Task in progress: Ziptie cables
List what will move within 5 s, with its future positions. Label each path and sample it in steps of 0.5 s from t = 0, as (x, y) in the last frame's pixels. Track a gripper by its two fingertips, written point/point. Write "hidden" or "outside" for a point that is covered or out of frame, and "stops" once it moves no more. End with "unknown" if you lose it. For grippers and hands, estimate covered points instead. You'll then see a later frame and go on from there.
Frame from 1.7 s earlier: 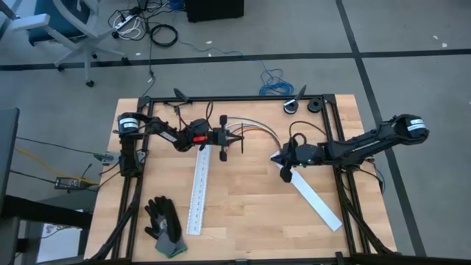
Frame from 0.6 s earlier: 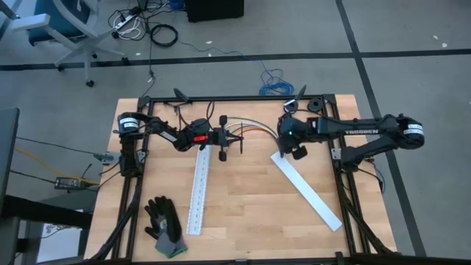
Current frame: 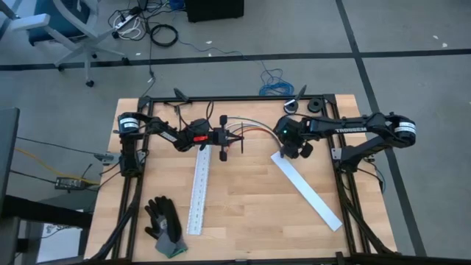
black zip tie: (242, 138) (243, 139) (245, 139) (246, 140) (243, 143) (243, 144) (241, 146) (237, 148) stops
orange-red cable: (248, 132) (242, 132) (237, 132) (231, 132) (227, 131) (227, 131) (226, 132) (225, 132) stops
white cable: (252, 130) (247, 130) (243, 130) (238, 130) (235, 130) (235, 130) (234, 130) stops
gray cable: (261, 128) (258, 128) (254, 129) (251, 129) (250, 131) (250, 131) (250, 131) (249, 131) stops
robot's left gripper: (244, 138)/(244, 138) (244, 139)/(244, 139) (244, 139)/(244, 139) (248, 139)/(248, 139) (247, 143)/(247, 143) (245, 145)/(245, 145) (242, 146)/(242, 146) (238, 148)/(238, 148) (236, 147)/(236, 147) (237, 145)/(237, 145) (236, 143)/(236, 143)
robot's right gripper: (285, 146)/(281, 143) (283, 153)/(280, 151) (270, 142)/(270, 141) (251, 151)/(251, 150) (241, 157)/(240, 151) (253, 158)/(251, 149) (247, 159)/(246, 154) (247, 156)/(247, 155) (246, 154)/(245, 154) (237, 158)/(236, 156) (249, 158)/(248, 151)

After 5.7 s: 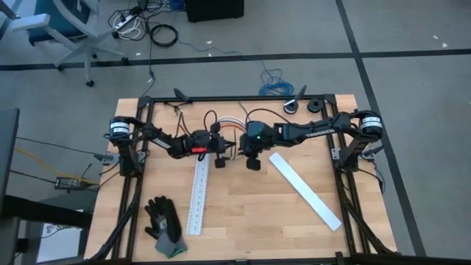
robot's left gripper: (236, 143)/(236, 143) (236, 147)/(236, 147) (235, 142)/(235, 142) (238, 139)/(238, 139) (238, 140)/(238, 140) (237, 140)/(237, 140) (237, 140)/(237, 140) (237, 137)/(238, 143) (228, 143)/(229, 149) (226, 148)/(226, 154) (229, 151)/(230, 159)
robot's right gripper: (237, 152)/(237, 149) (238, 148)/(238, 145) (244, 134)/(244, 131) (242, 139)/(242, 137) (239, 138)/(238, 136) (236, 139)/(235, 138) (235, 139)/(235, 139) (237, 138)/(237, 138) (238, 138)/(238, 138) (238, 139)/(238, 139) (237, 142)/(237, 142)

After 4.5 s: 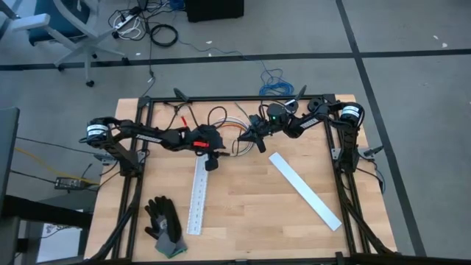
robot's left gripper: (226, 148)/(226, 154) (229, 151)/(230, 159) (227, 152)/(227, 157) (225, 152)/(225, 154) (217, 148)/(217, 150) (219, 148)/(220, 155) (236, 139)/(238, 149) (247, 137)/(249, 145) stops
robot's right gripper: (238, 139)/(238, 139) (237, 142)/(237, 142) (237, 142)/(237, 142) (240, 142)/(240, 142) (249, 140)/(249, 140) (249, 142)/(249, 142) (248, 142)/(248, 142) (247, 140)/(247, 140) (247, 139)/(247, 139) stops

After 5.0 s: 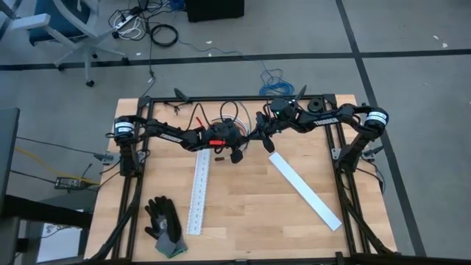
robot's right gripper: (246, 136)/(246, 136) (243, 129)/(243, 129) (249, 127)/(249, 127) (265, 142)/(265, 142) (253, 138)/(253, 138) (248, 142)/(248, 139) stops

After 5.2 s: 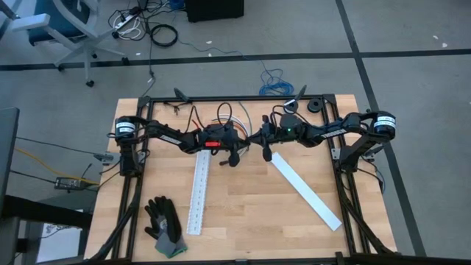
black zip tie: (246, 144) (246, 147) (246, 150) (244, 153) (241, 154) stops
robot's left gripper: (250, 144)/(251, 145) (249, 146)/(249, 146) (247, 154)/(247, 155) (243, 159)/(243, 160) (240, 161)/(239, 161) (240, 159)/(239, 160) (240, 159)/(240, 159) stops
robot's right gripper: (246, 138)/(246, 138) (245, 134)/(245, 134) (248, 140)/(248, 140) (246, 145)/(246, 145) (238, 149)/(238, 149) (239, 152)/(238, 150) (238, 155)/(237, 153) (237, 155)/(237, 154) (239, 156)/(238, 154) (239, 158)/(237, 155) (237, 154)/(237, 154)

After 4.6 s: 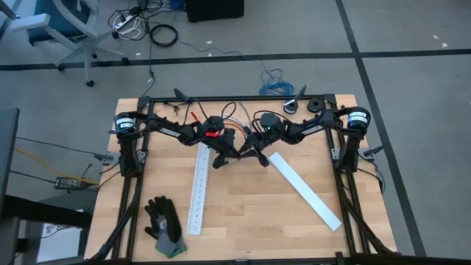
robot's left gripper: (241, 156)/(241, 157) (242, 155)/(241, 156) (243, 153)/(243, 154) (242, 155)/(242, 155) (238, 165)/(238, 166) (237, 165)/(237, 165) (239, 162)/(239, 162) (240, 159)/(240, 159) (242, 156)/(241, 158) (242, 155)/(241, 158) (229, 150)/(229, 154)
robot's right gripper: (238, 158)/(237, 155) (236, 153)/(236, 153) (238, 145)/(238, 145) (240, 136)/(240, 136) (243, 152)/(243, 152) (237, 159)/(237, 157) (236, 156)/(236, 155) (236, 154)/(236, 154) (236, 153)/(236, 153) (235, 150)/(235, 150) (236, 145)/(236, 145)

